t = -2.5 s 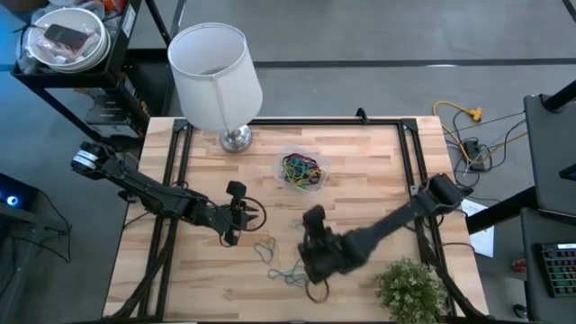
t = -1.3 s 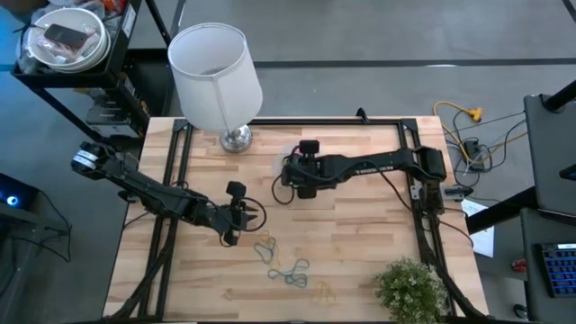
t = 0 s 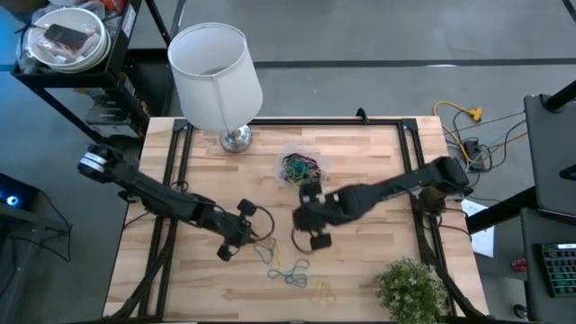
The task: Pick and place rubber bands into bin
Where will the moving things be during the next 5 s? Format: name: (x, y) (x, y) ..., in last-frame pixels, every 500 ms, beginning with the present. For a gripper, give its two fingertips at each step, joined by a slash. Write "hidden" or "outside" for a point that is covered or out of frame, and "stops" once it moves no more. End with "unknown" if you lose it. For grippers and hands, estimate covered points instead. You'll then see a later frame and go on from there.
gray-blue rubber band: (265, 251) (265, 251) (265, 251) (265, 251) (265, 251) (265, 251) (265, 251) (268, 250) (277, 237) (285, 221) (293, 182)
robot's left gripper: (258, 236)/(256, 240) (268, 245)/(266, 248) (273, 250)/(271, 253) (274, 250)/(272, 253) (276, 249)/(273, 252) (275, 250)/(273, 253) (274, 251)/(274, 251) (278, 244)/(278, 244) (282, 230)/(282, 230) (284, 217)/(284, 217) (290, 177)/(290, 177)
robot's right gripper: (302, 218)/(302, 214) (311, 256)/(310, 253) (315, 267)/(314, 265) stops

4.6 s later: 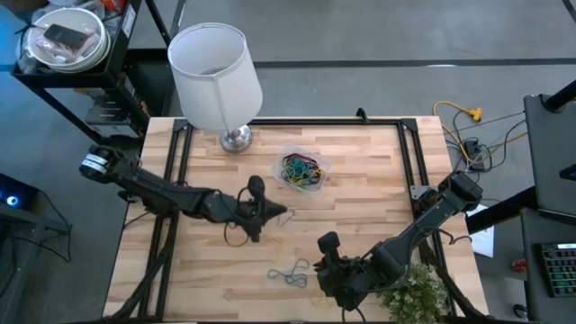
gray-blue rubber band: (286, 217) (294, 173) (302, 162) stops
robot's left gripper: (286, 210)/(286, 210) (290, 171)/(290, 171) (298, 159)/(298, 159) (301, 156)/(301, 156) (298, 152)/(299, 159) (275, 191)/(273, 199) (254, 220)/(251, 228) stops
robot's right gripper: (315, 268)/(314, 265) (315, 268)/(314, 265) (315, 267)/(314, 265) (315, 267)/(314, 265) (315, 268)/(314, 265) (306, 274)/(305, 271) (298, 272)/(297, 269) (298, 269)/(297, 267) stops

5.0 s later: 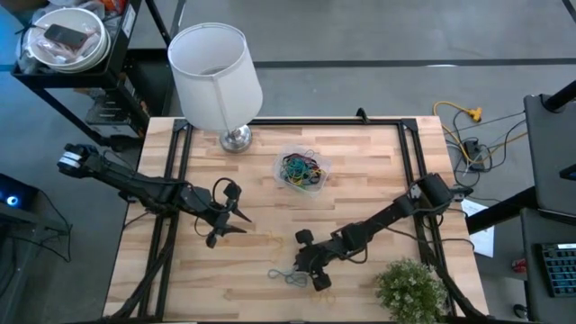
teal rubber band: (288, 269) (291, 264) (293, 259) (294, 247) (290, 209) (290, 178) (291, 172) (293, 167) stops
robot's left gripper: (251, 222)/(247, 230) (251, 222)/(247, 231) (251, 222)/(247, 231) (251, 222)/(247, 231) (251, 222)/(247, 231) (251, 222)/(247, 231) (251, 222)/(247, 231) (251, 222)/(247, 231) (252, 225)/(248, 233) (266, 234)/(262, 241) (274, 234)/(271, 241)
robot's right gripper: (296, 269)/(295, 265) (294, 268)/(293, 264) (295, 264)/(295, 264) (293, 248)/(293, 248) (290, 209)/(290, 209) (295, 165)/(295, 165) (301, 162)/(301, 162) (300, 166)/(302, 162) (297, 183)/(298, 175) (304, 211)/(303, 205) (301, 221)/(301, 217)

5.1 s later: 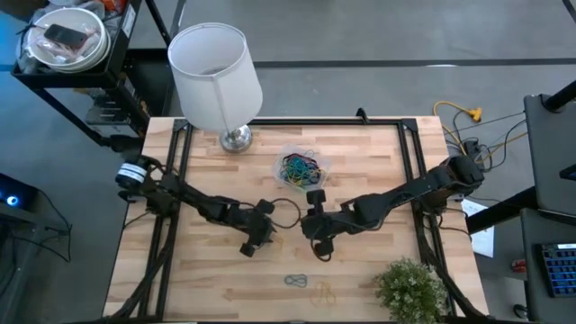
yellow rubber band: (274, 248) (274, 248) (274, 248) (277, 232) (283, 205) (289, 179) (299, 167) stops
robot's left gripper: (276, 232)/(273, 240) (273, 229)/(271, 237) (268, 234)/(268, 234) (270, 220)/(270, 220) (278, 204)/(278, 204) (287, 167)/(287, 167) (298, 160)/(298, 160) (301, 161)/(301, 162) (295, 159)/(296, 167) (272, 188)/(271, 198) (262, 197)/(261, 207)
robot's right gripper: (301, 224)/(301, 220) (303, 230)/(302, 227) (304, 233)/(303, 230) (308, 233)/(308, 229) (320, 243)/(320, 239) (322, 250)/(322, 247) (322, 250)/(322, 247) (322, 250)/(322, 247) (321, 250)/(321, 247) (320, 271)/(319, 267) (326, 283)/(325, 279)

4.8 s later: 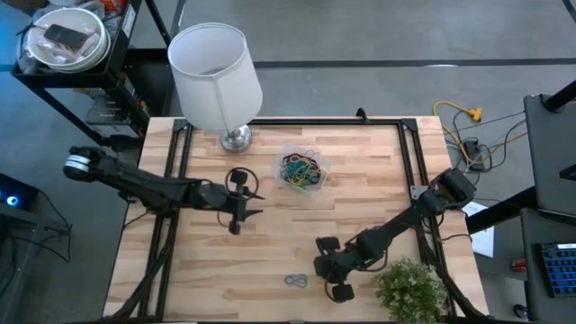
yellow rubber band: (323, 293) (323, 293) (323, 293) (323, 293) (323, 293) (323, 293) (315, 291) (305, 277) (303, 238) (298, 199) (294, 166)
robot's right gripper: (323, 279)/(322, 275) (328, 286)/(327, 283) (325, 284)/(324, 278) (325, 291)/(324, 282) (328, 290)/(327, 282) (328, 285)/(328, 282) (315, 282)/(315, 282) (307, 267)/(307, 267) (304, 229)/(304, 229) (301, 182)/(301, 182) (305, 159)/(305, 159)

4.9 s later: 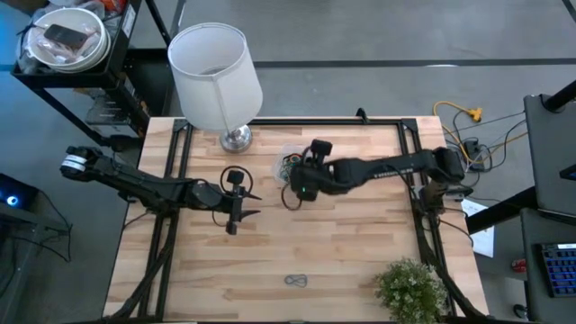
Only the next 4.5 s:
robot's left gripper: (261, 199)/(260, 209) (261, 200)/(260, 210) (261, 200)/(260, 210) (260, 201)/(259, 211) (262, 209)/(260, 218) (270, 239)/(264, 248) (284, 259)/(278, 268) (289, 279)/(282, 286) (294, 278)/(288, 286) (295, 273)/(293, 276)
robot's right gripper: (303, 163)/(304, 163) (305, 154)/(305, 154) (307, 156)/(307, 156) (303, 163)/(306, 157) (307, 173)/(309, 166) (312, 219)/(311, 211) (323, 246)/(322, 240) stops

